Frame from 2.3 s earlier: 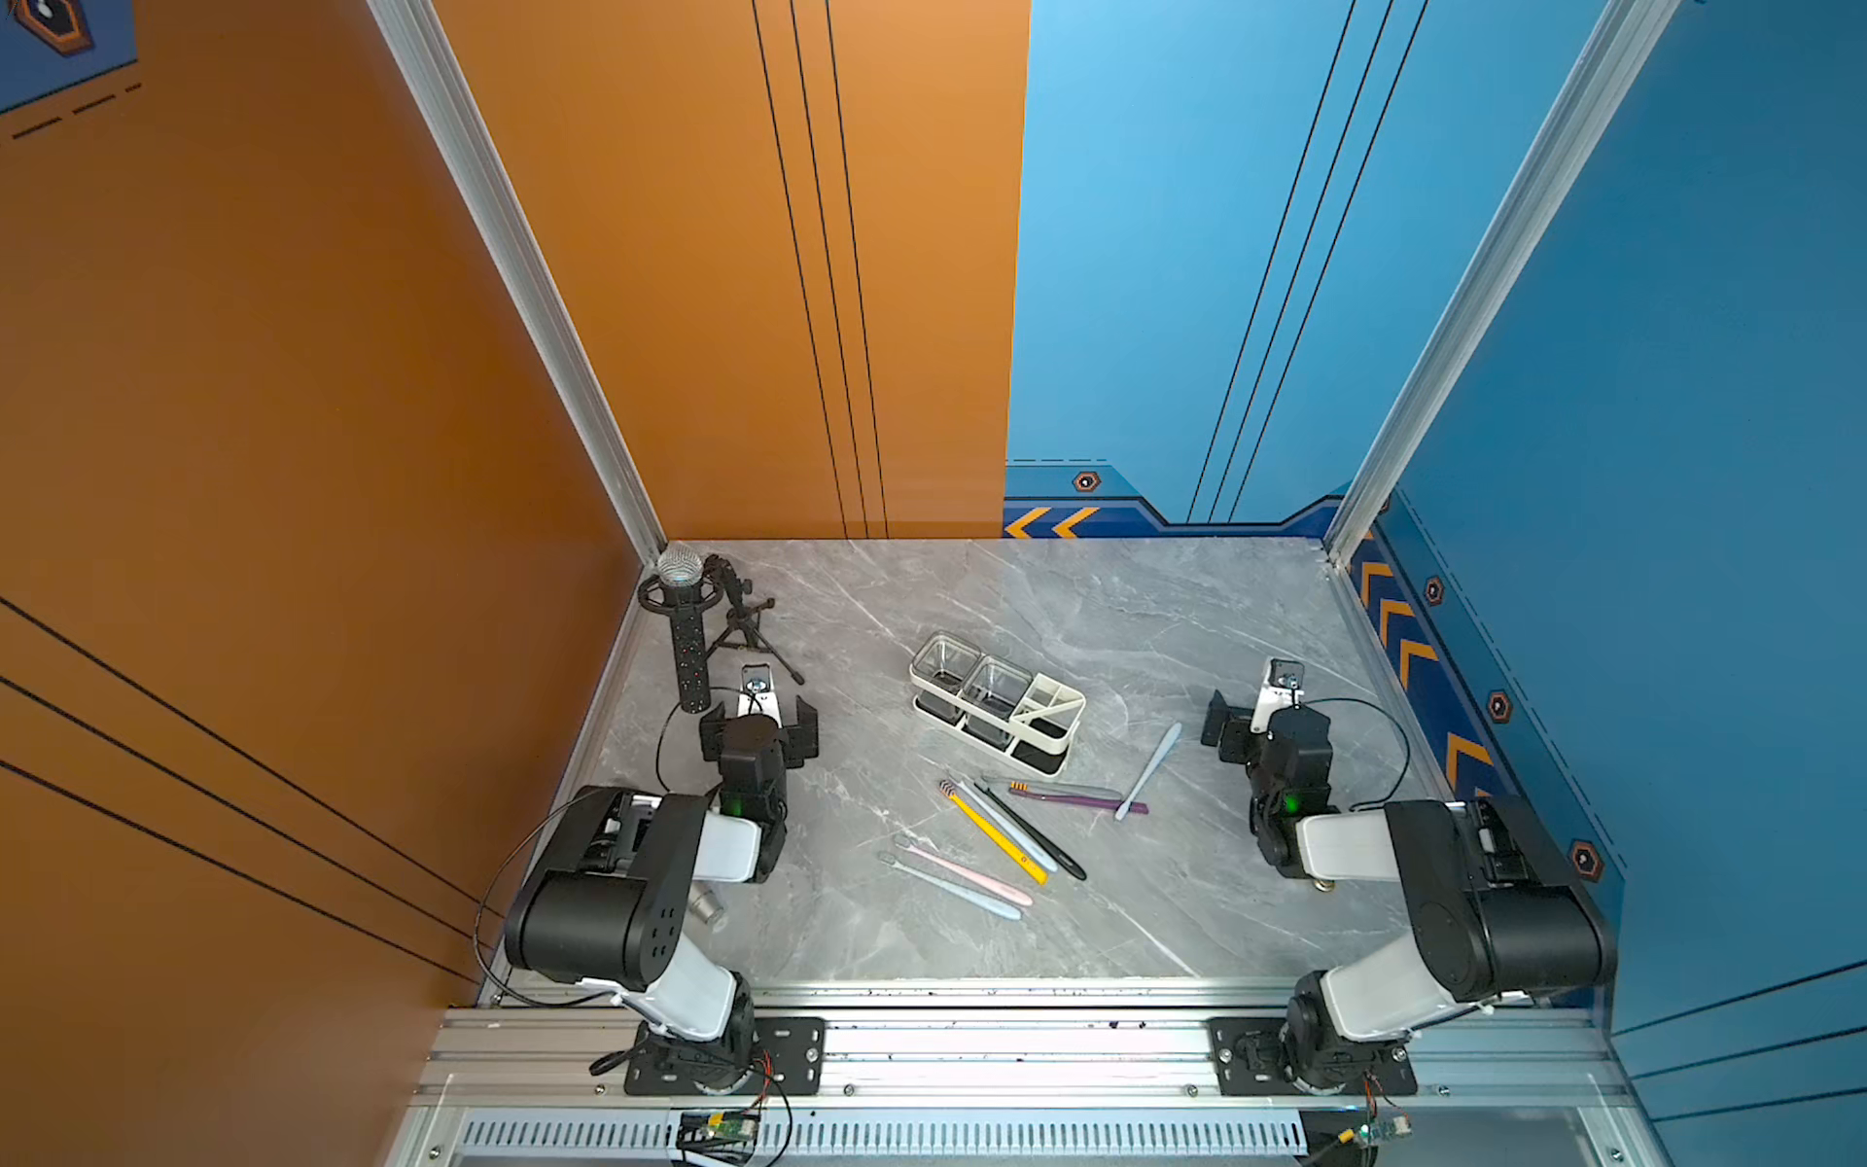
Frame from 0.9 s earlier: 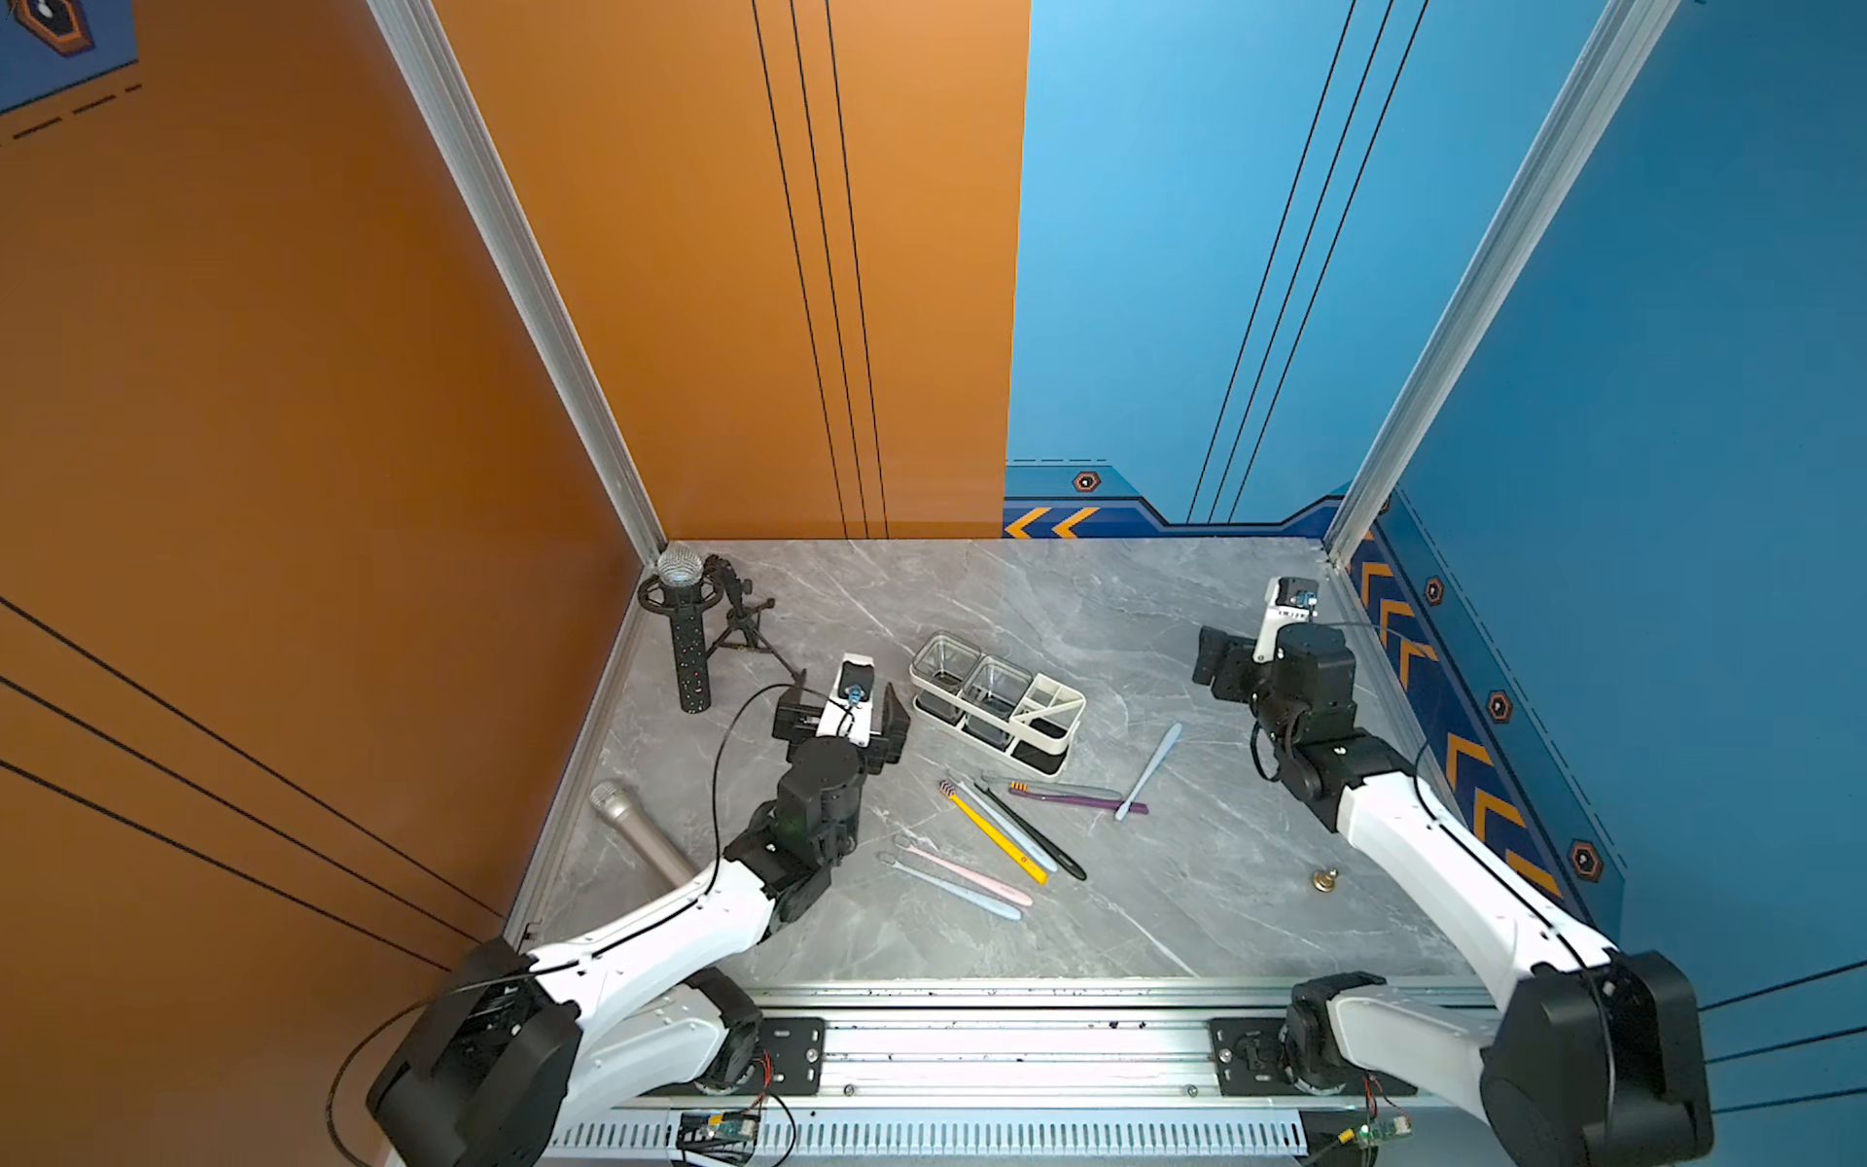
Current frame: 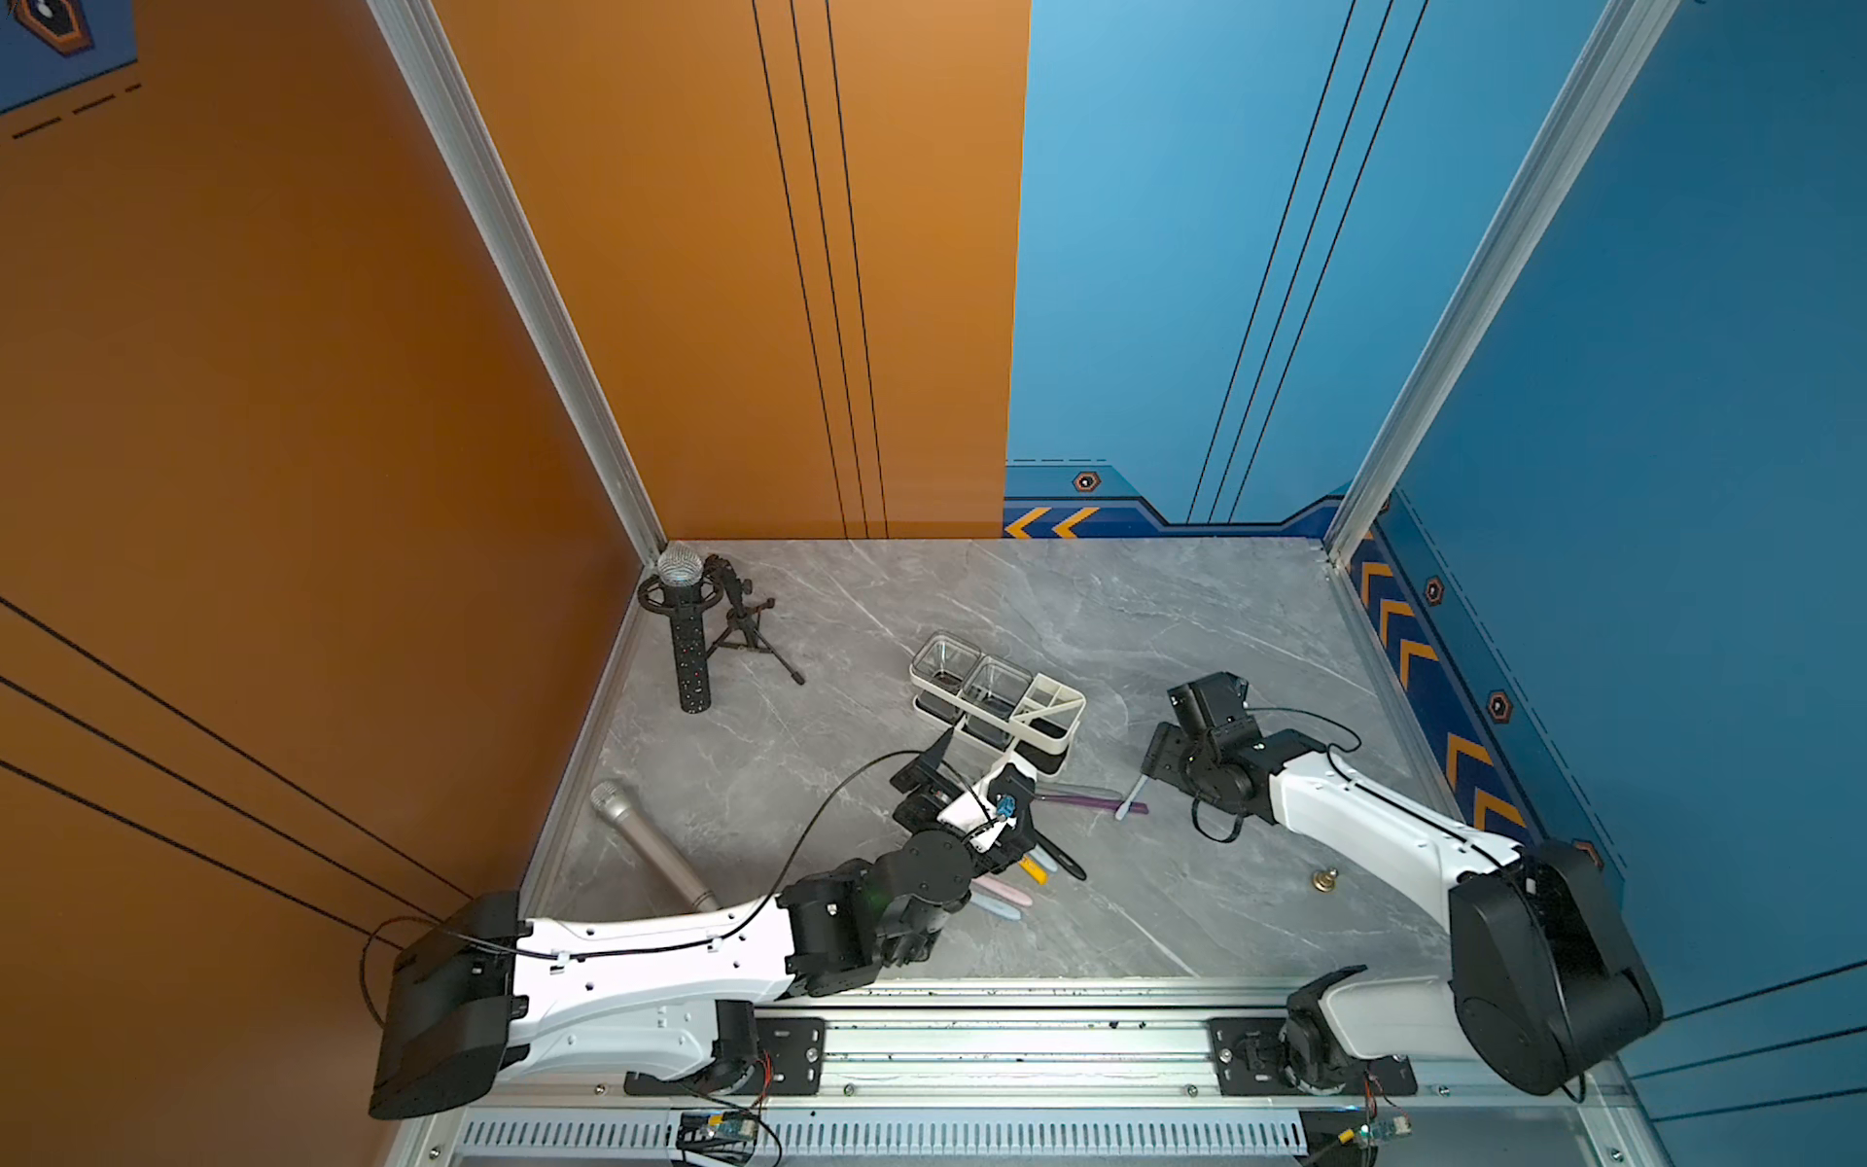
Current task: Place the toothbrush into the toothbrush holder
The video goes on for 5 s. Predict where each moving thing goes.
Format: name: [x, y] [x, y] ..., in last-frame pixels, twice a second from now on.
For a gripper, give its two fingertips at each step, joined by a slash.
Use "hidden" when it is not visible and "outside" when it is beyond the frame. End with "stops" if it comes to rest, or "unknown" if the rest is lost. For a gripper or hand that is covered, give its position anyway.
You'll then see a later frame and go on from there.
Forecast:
light blue toothbrush: [1152, 764] [1147, 767] [1137, 767] [1135, 774] [1138, 757] [1139, 741] [1131, 736] [1124, 740] [1123, 740] [1122, 734] [1105, 726]
robot's left gripper: [954, 733]/[1022, 787] [948, 737]/[1016, 790] [943, 736]/[1012, 788] [946, 738]/[1016, 791] [1003, 749]/[1067, 818] [1087, 773]/[1144, 824] [1101, 787]/[1145, 818] [1103, 769]/[1134, 785] [1113, 778]/[1132, 788] [1116, 781]/[1120, 783] [1095, 767]/[1097, 767]
robot's right gripper: [1153, 754]/[1205, 777] [1137, 753]/[1175, 773] [1134, 744]/[1149, 753] [1137, 749]/[1140, 751] [1140, 731]/[1144, 733] [1134, 726]/[1138, 727] [1124, 722]/[1128, 724] [1118, 720]/[1121, 722] [1120, 723]/[1124, 724] [1122, 718]/[1125, 719] [1150, 701]/[1177, 704]

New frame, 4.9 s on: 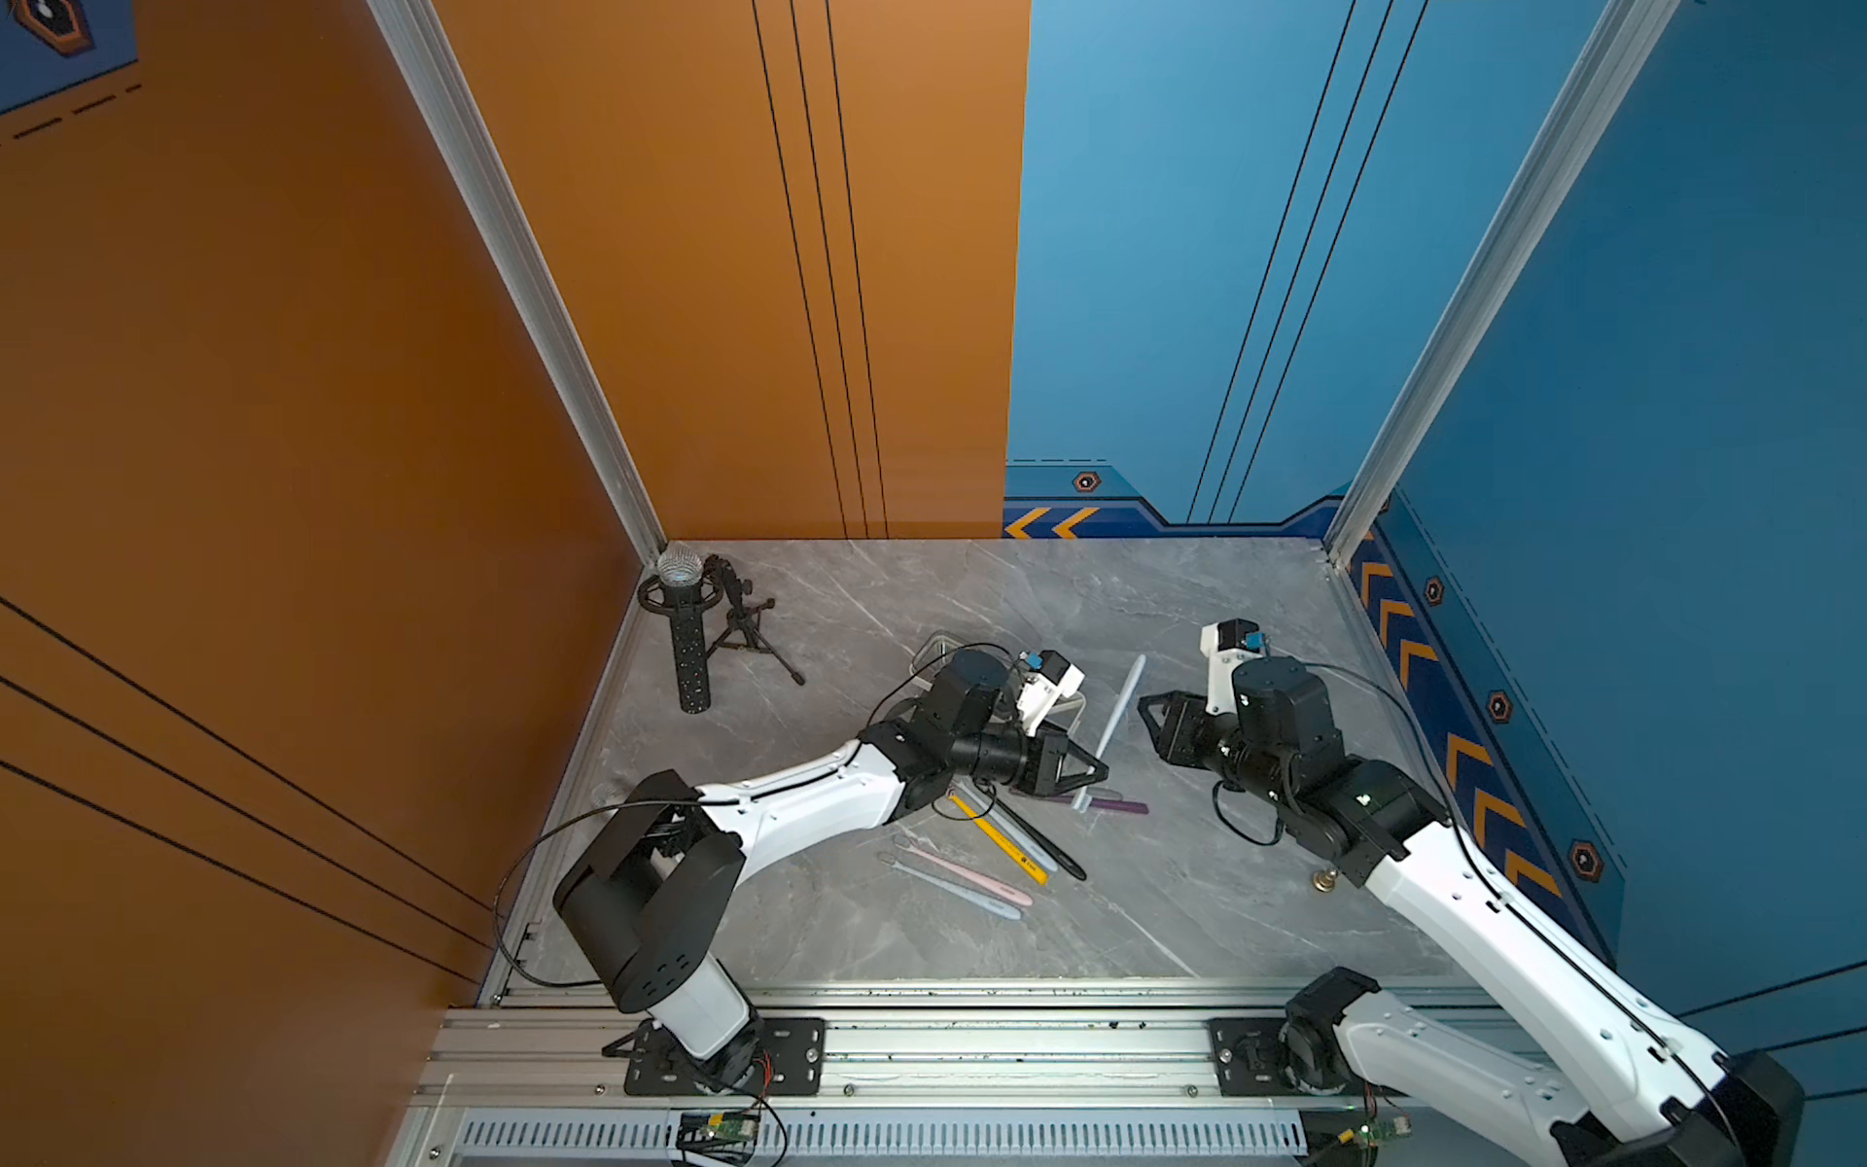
light blue toothbrush: [1111, 726] [1081, 733] [1073, 752] [1072, 770] [1072, 787] [1071, 795] [1071, 798] [1083, 784] [1097, 767] stops
robot's left gripper: [1103, 771]/[1106, 772] [1071, 781]/[1073, 781] [1057, 802]/[1059, 803] [1056, 819]/[1059, 819] [1060, 831]/[1062, 831] [1057, 839]/[1059, 839] [1054, 838]/[1057, 837] [1063, 826]/[1066, 826] [1079, 812]/[1081, 812] stops
robot's right gripper: [1140, 704]/[1163, 708] [1143, 743]/[1175, 721] [1099, 782]/[1122, 749] [1084, 791]/[1105, 751] [1074, 787]/[1088, 751] [1070, 793]/[1078, 765] [1072, 794]/[1075, 784] [1067, 801]/[1072, 785] [1094, 785]/[1119, 753] [1108, 784]/[1144, 749] [1079, 794]/[1107, 751]

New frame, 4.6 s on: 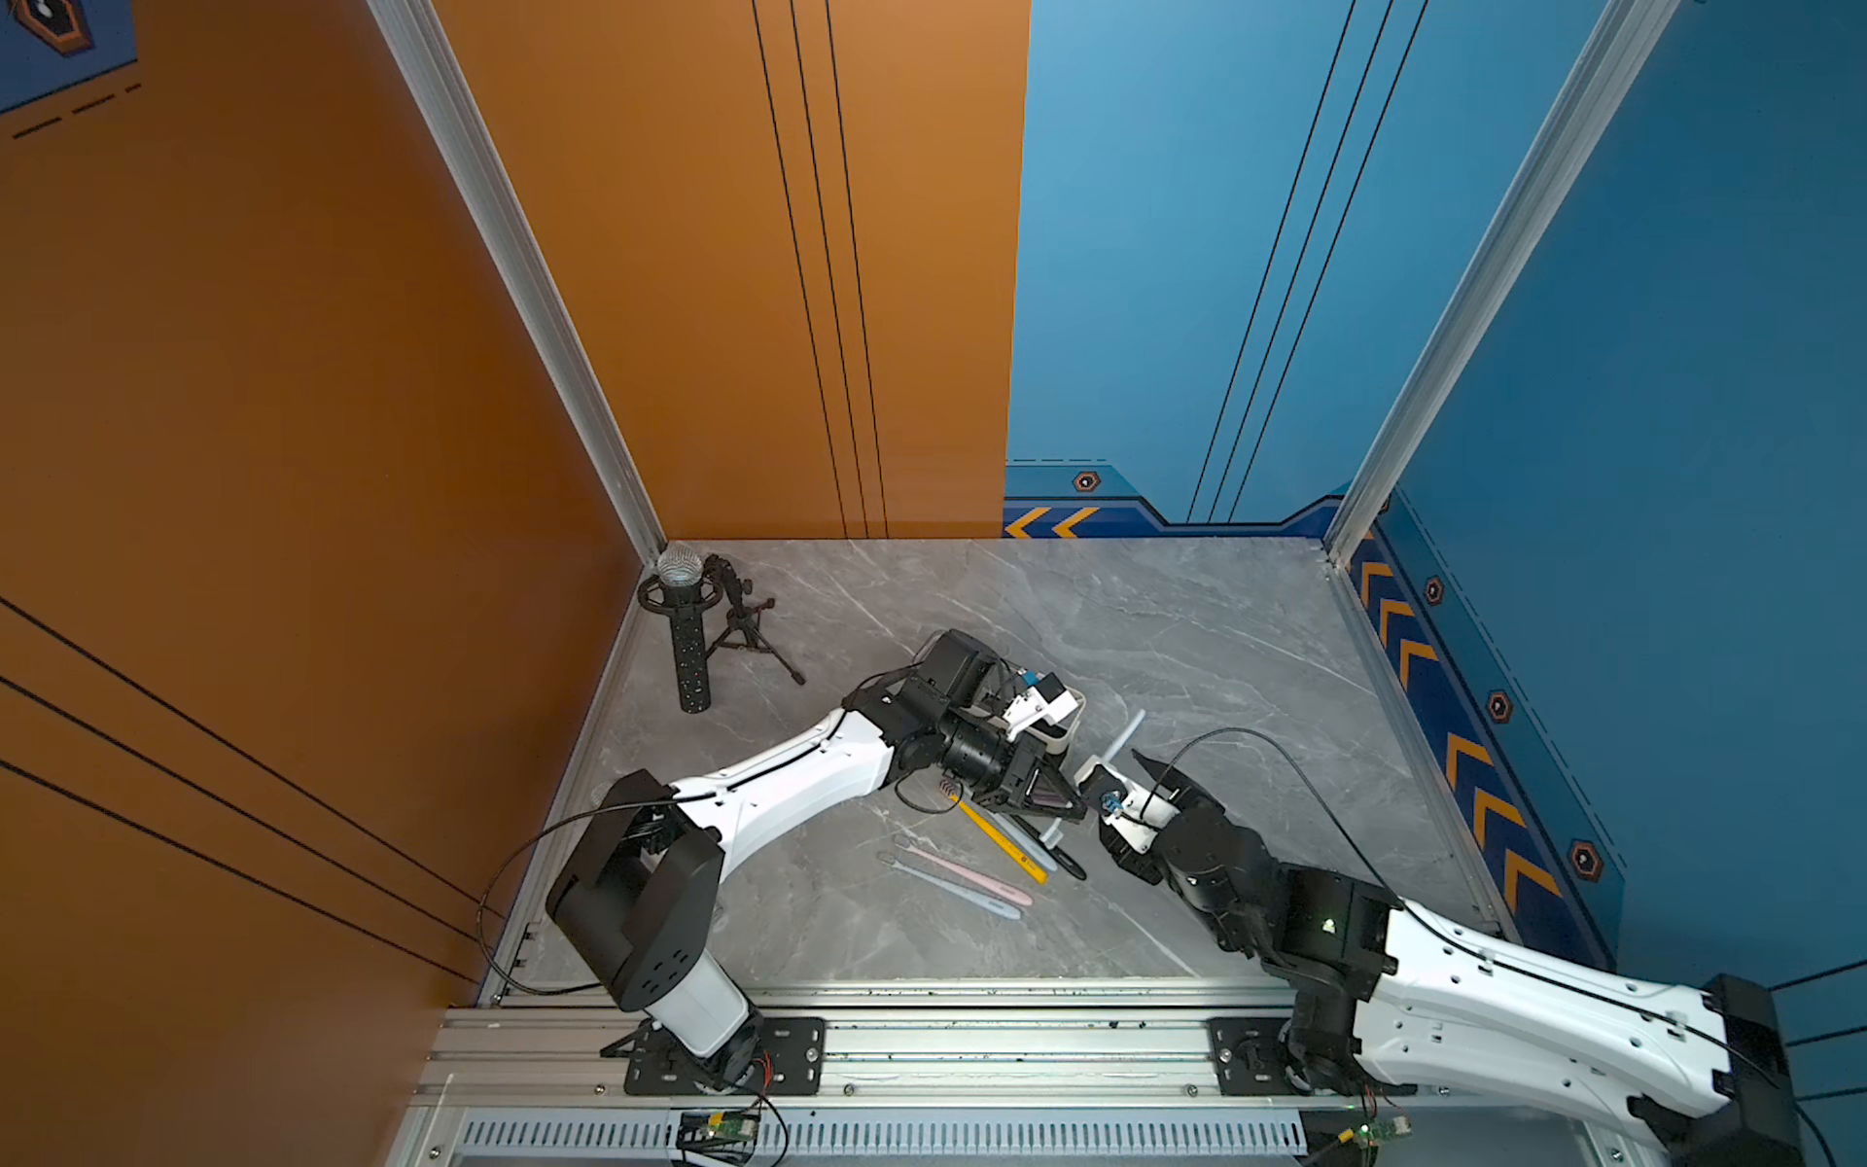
light blue toothbrush: [1097, 770] [1091, 764] [1079, 762] [1061, 747] hidden hidden hidden hidden hidden [1044, 826] [1039, 823]
robot's left gripper: [1082, 816]/[1084, 815] [1080, 813]/[1083, 813] [1071, 807]/[1074, 807] [1039, 790]/[1043, 792] [970, 730]/[973, 734] [954, 694]/[957, 699] [971, 792]/[972, 797] [974, 817]/[975, 822] stops
robot's right gripper: [1100, 791]/[1134, 754] [1078, 791]/[1105, 748] [1088, 770]/[1121, 729] [1131, 737]/[1181, 706] [1198, 720]/[1259, 706] [1198, 731]/[1257, 720] [1131, 752]/[1174, 727] [1094, 789]/[1119, 759] [1072, 820]/[1090, 788] [1071, 823]/[1080, 802] [1069, 830]/[1072, 819]

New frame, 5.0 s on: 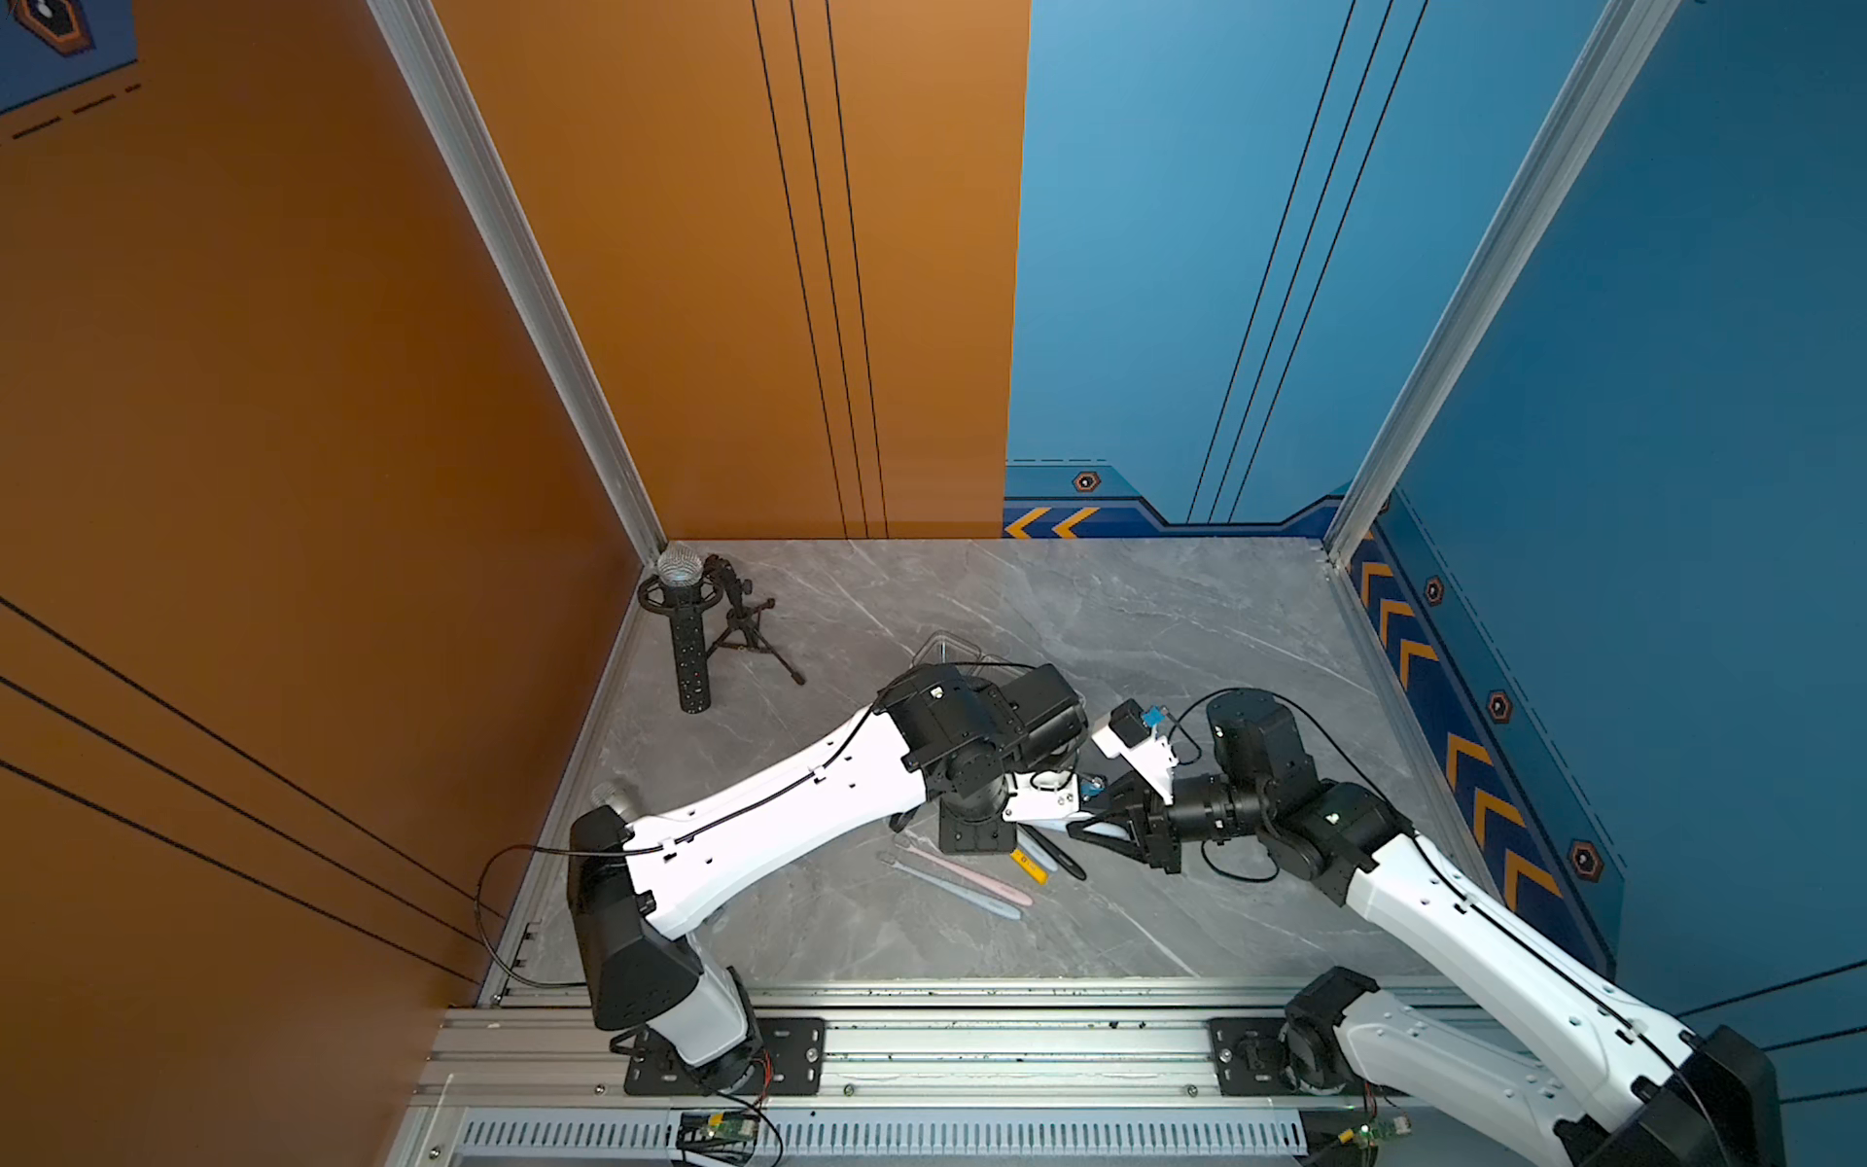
light blue toothbrush: [1039, 823] [1034, 818] [1035, 796] [1075, 767] [1099, 756] [1113, 746] [1122, 739] [1133, 735] [1133, 735] [1127, 725] [1112, 727]
robot's left gripper: [988, 816]/[988, 822] [984, 813]/[984, 818] [1005, 765]/[1011, 802] [1003, 730]/[1025, 777] [1016, 692]/[1053, 703] [1039, 691]/[1071, 690] [1060, 675]/[1087, 669] [1056, 685]/[1086, 678] [1073, 685]/[1098, 677] [1097, 658]/[1104, 655] [1111, 651]/[1116, 650]
robot's right gripper: [1069, 830]/[1072, 819] [1065, 830]/[1066, 824] [1069, 812]/[1071, 807] [1093, 783]/[1096, 778] [1112, 780]/[1116, 774] [1129, 765]/[1134, 759] [1138, 763]/[1144, 757] [1147, 755]/[1153, 750] [1146, 759]/[1152, 754] [1142, 756]/[1148, 751] [1125, 747]/[1132, 742]

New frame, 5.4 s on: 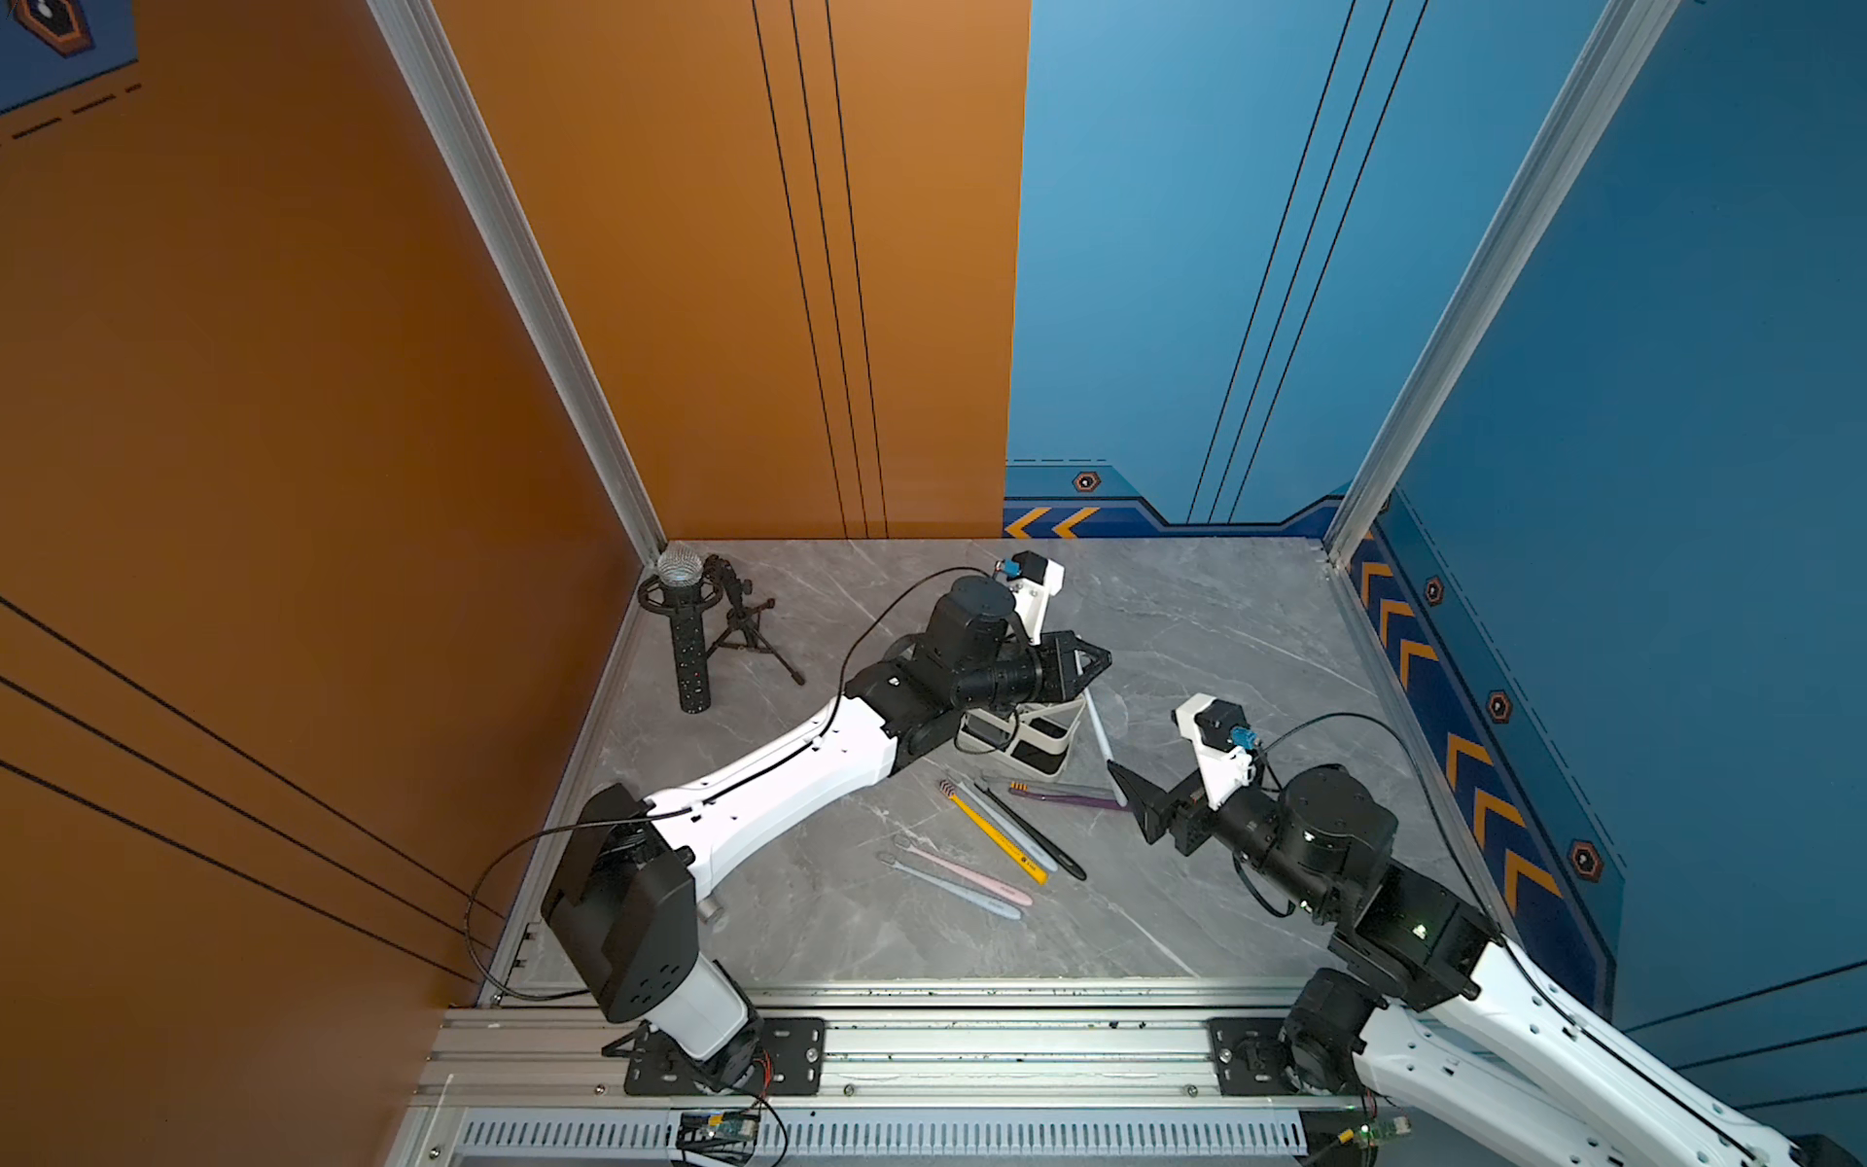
light blue toothbrush: [1100, 729] [1036, 694] [1033, 689] [1044, 699] hidden hidden hidden hidden hidden hidden hidden
robot's left gripper: [1105, 657]/[1110, 657] [1047, 609]/[1053, 612] [1065, 601]/[1070, 604] [1071, 614]/[1075, 618] [1067, 636]/[1072, 639] [1066, 638]/[1070, 642] [1069, 639]/[1074, 643] [1069, 640]/[1074, 643] [1067, 641]/[1072, 644] [1072, 655]/[1076, 658] [1054, 650]/[1088, 673]
robot's right gripper: [1110, 762]/[1170, 717] [1166, 753]/[1248, 731] [1177, 777]/[1257, 762] [1196, 792]/[1277, 779] [1204, 790]/[1286, 780] [1208, 788]/[1290, 780] [1209, 787]/[1292, 780] [1208, 788]/[1290, 780] [1207, 787]/[1290, 780] [1207, 788]/[1289, 780] [1195, 791]/[1275, 782]

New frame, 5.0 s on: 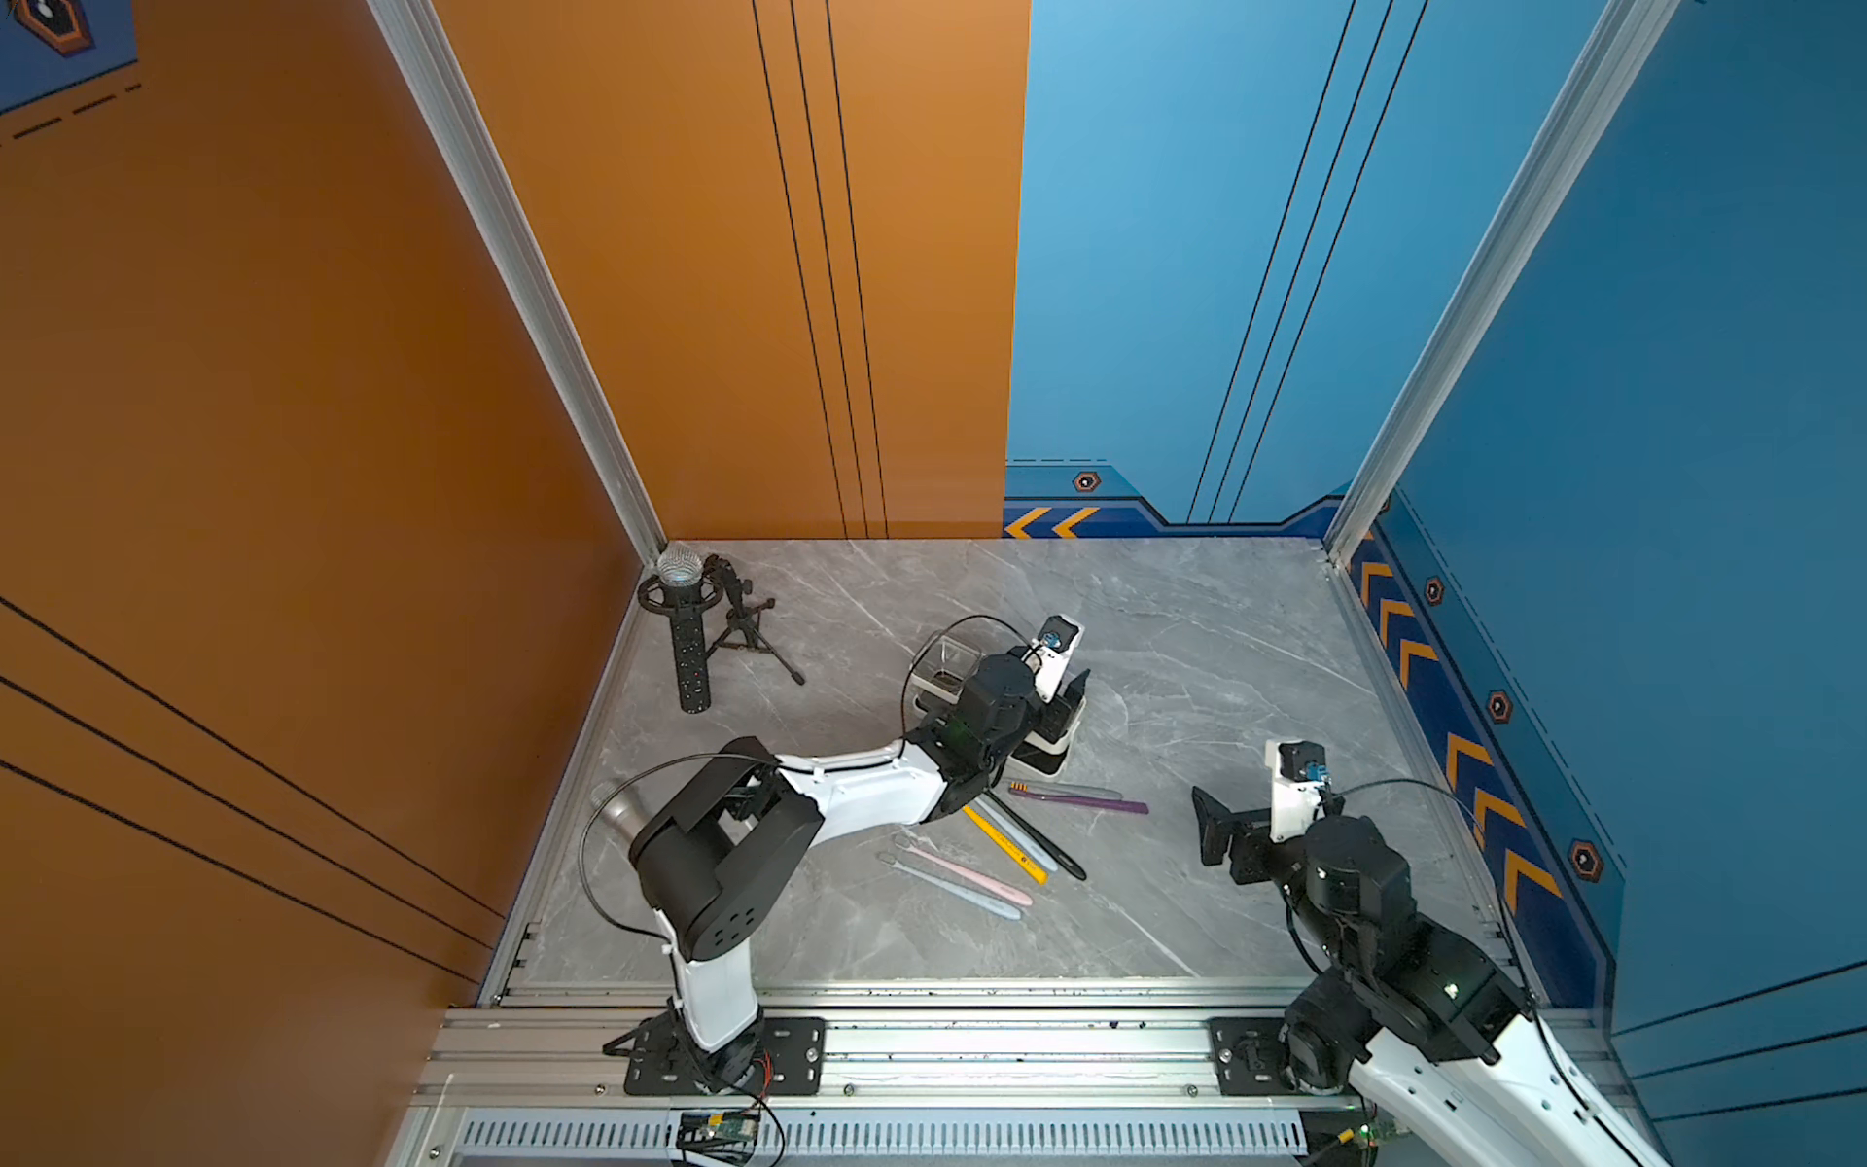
pale blue-grey toothbrush: [963, 890] [963, 890] [963, 890] [963, 890] [963, 890] [963, 890] [963, 890] [961, 892] [957, 902] [945, 925] [945, 925]
robot's left gripper: [1054, 650]/[1088, 673] [979, 629]/[1030, 650] [874, 733]/[928, 745] [814, 743]/[868, 746] [812, 764]/[865, 767] [813, 765]/[865, 767] [814, 766]/[867, 768] [808, 764]/[863, 765] [807, 764]/[861, 763] [807, 765]/[860, 762] [831, 769]/[884, 763]
robot's right gripper: [1195, 791]/[1275, 782] [1138, 808]/[1198, 787] [1012, 866]/[1052, 824] [932, 873]/[964, 838] [940, 868]/[969, 837] [953, 862]/[980, 835] [959, 879]/[980, 855] [952, 869]/[966, 854] [945, 866]/[948, 862] [952, 853]/[955, 849] [969, 836]/[972, 833]

